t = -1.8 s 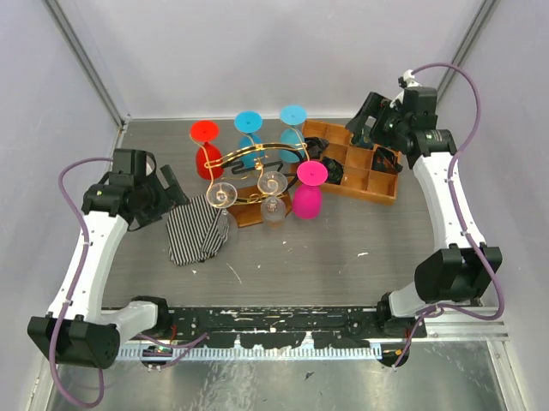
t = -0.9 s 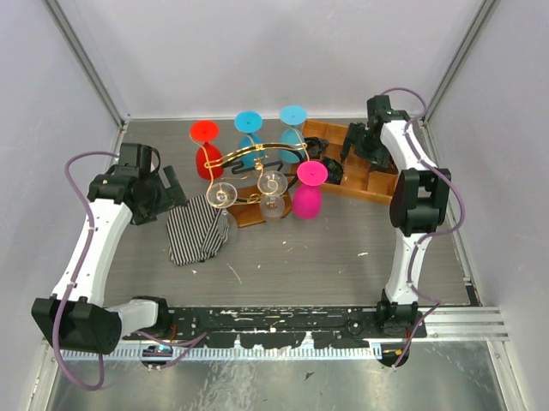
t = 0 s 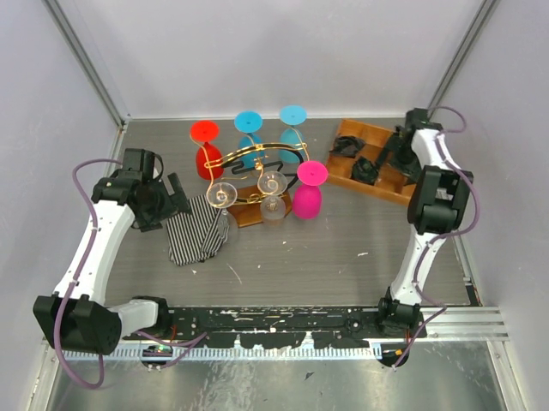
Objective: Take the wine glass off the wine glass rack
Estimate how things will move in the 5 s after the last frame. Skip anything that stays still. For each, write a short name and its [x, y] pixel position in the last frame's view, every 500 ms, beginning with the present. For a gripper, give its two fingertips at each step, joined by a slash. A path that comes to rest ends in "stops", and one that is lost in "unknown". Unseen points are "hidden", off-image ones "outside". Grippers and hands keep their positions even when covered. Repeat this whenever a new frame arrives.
orange compartment tray: [378, 163] [386, 162] [388, 159] [380, 151] [373, 145] stops
black and white striped cloth: [196, 229] [196, 229] [196, 229] [196, 229] [193, 228] [179, 226] [149, 221] [140, 213] [131, 207] stops
robot's left gripper: [162, 225]/[190, 212] [164, 230]/[192, 216] [165, 233]/[192, 219] [165, 235]/[192, 221] [174, 244]/[199, 229] [163, 248]/[185, 232] [158, 246]/[179, 228] [129, 225]/[148, 206] [138, 210]/[157, 188] [150, 210]/[170, 188] [156, 213]/[175, 190]
robot's right gripper: [381, 175]/[406, 187] [390, 176]/[415, 187] [372, 172]/[399, 177] [363, 159]/[390, 158] [374, 127]/[405, 128] [379, 118]/[413, 122] [372, 121]/[405, 127] [330, 117]/[357, 123] [309, 114]/[322, 121] [300, 112]/[309, 119] [297, 110]/[304, 116]

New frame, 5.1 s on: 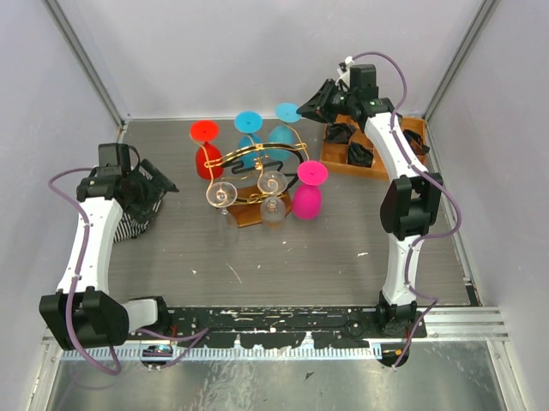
light blue wine glass: [283, 133] [290, 130] [292, 139] [357, 173] [422, 208] [461, 219] [455, 213] [446, 199] [439, 195] [434, 195] [434, 195]
robot's left gripper: [157, 213]/[176, 190] [161, 218]/[180, 196] [163, 219]/[181, 197] [165, 222]/[184, 200] [169, 224]/[187, 202] [171, 225]/[190, 203] stops
robot's right gripper: [298, 112]/[301, 114] [298, 107]/[298, 107] [298, 118]/[298, 118] [339, 120]/[339, 121] [401, 186]/[401, 186] [429, 204]/[429, 204] [423, 202]/[423, 202] [416, 202]/[417, 202] [401, 200]/[410, 198] [361, 177]/[387, 180] [358, 139]/[386, 149]

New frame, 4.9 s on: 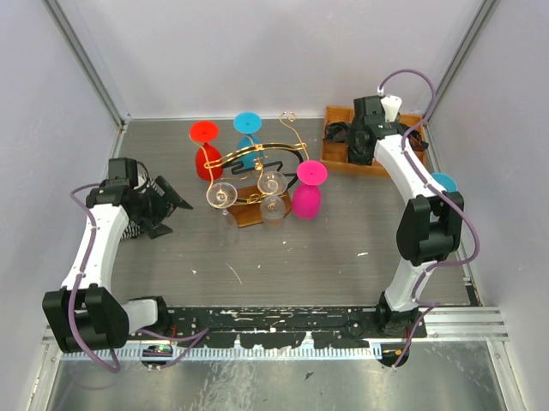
pink wine glass: [309, 190] [309, 190] [309, 190] [309, 190] [309, 190] [312, 188] [314, 184] [314, 186] [315, 193] [314, 186] [341, 176]
robot's right gripper: [359, 143]/[388, 153] [340, 139]/[354, 147] [326, 155]/[334, 162] [324, 161]/[330, 166] [323, 167]/[330, 173] [317, 171]/[320, 173] [315, 172]/[315, 173] [316, 175]/[316, 175] [319, 184]/[320, 184] [314, 177]/[314, 177] [348, 158]/[348, 158]

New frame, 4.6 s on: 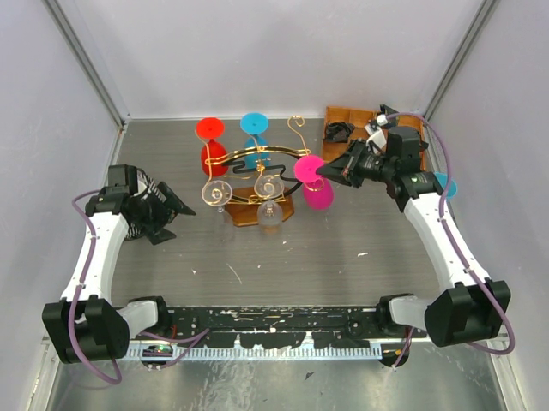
pink wine glass: [314, 182] [353, 174] [391, 166] [421, 154] [412, 164] [408, 174] [400, 176] [393, 179] [387, 181] stops
robot's right gripper: [320, 170]/[320, 171] [352, 164]/[352, 164] [381, 161]/[382, 161] [390, 157]/[391, 157] [382, 175]/[382, 175] [377, 191]/[377, 191] [375, 195]/[376, 195] [369, 201]/[373, 198] [360, 200]/[366, 197] [322, 194]/[341, 191] [323, 156]/[348, 159]

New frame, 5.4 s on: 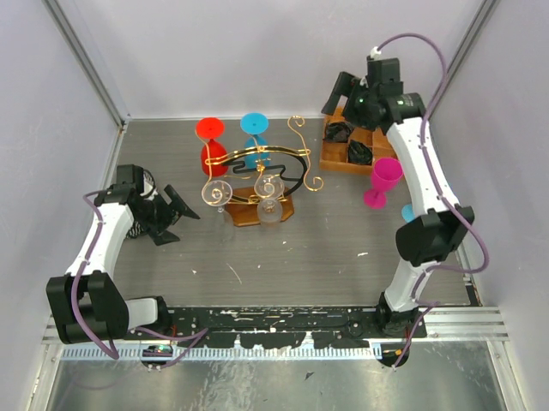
clear wine glass: [269, 203] [269, 203] [269, 203] [269, 203] [277, 198] [279, 199] [279, 189] [279, 175] [262, 153] [233, 138] [218, 132]
robot's left gripper: [179, 238]/[197, 217] [179, 237]/[197, 217] [175, 232]/[193, 211] [173, 225]/[191, 203] [173, 224]/[191, 203] [175, 224]/[193, 203] [175, 225]/[193, 203] [175, 224]/[193, 202] [166, 184]/[183, 162] [177, 126]/[187, 104] [195, 114]/[198, 97]
robot's right gripper: [323, 112]/[351, 122] [281, 136]/[297, 143] [279, 181]/[295, 186] [274, 186]/[288, 190] [274, 182]/[274, 182] [273, 187]/[273, 188] [263, 179]/[263, 179] [286, 167]/[286, 167] [280, 129]/[280, 129] [233, 161]/[233, 160] [219, 176]/[219, 176]

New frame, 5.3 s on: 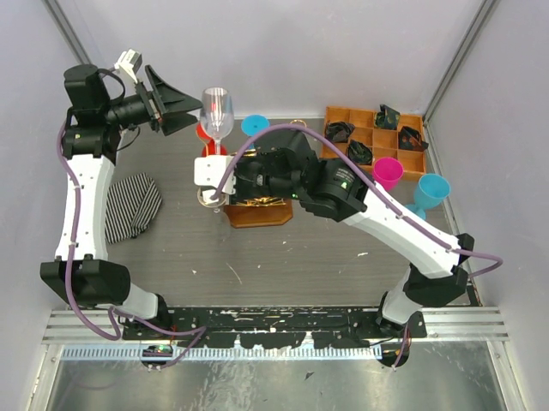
clear wine glass: [217, 125] [200, 133] [191, 133] [168, 126] [159, 126] [166, 144] [169, 148] hidden hidden [165, 148] [165, 148]
robot's left gripper: [198, 119]/[202, 104] [202, 122]/[207, 108] [203, 122]/[207, 112] [159, 107]/[163, 92] [135, 113]/[148, 99] [153, 117]/[173, 109] [145, 130]/[164, 124] [143, 122]/[162, 115] [145, 130]/[164, 123] [148, 139]/[172, 130] [149, 146]/[174, 137]
robot's right gripper: [218, 174]/[218, 173] [205, 180]/[205, 179] [204, 181]/[204, 180] [216, 171]/[223, 138] [254, 130]/[270, 102] [265, 123]/[282, 99] [265, 121]/[281, 99] [263, 121]/[279, 101] [264, 123]/[280, 104] [263, 124]/[279, 104] [259, 114]/[277, 98]

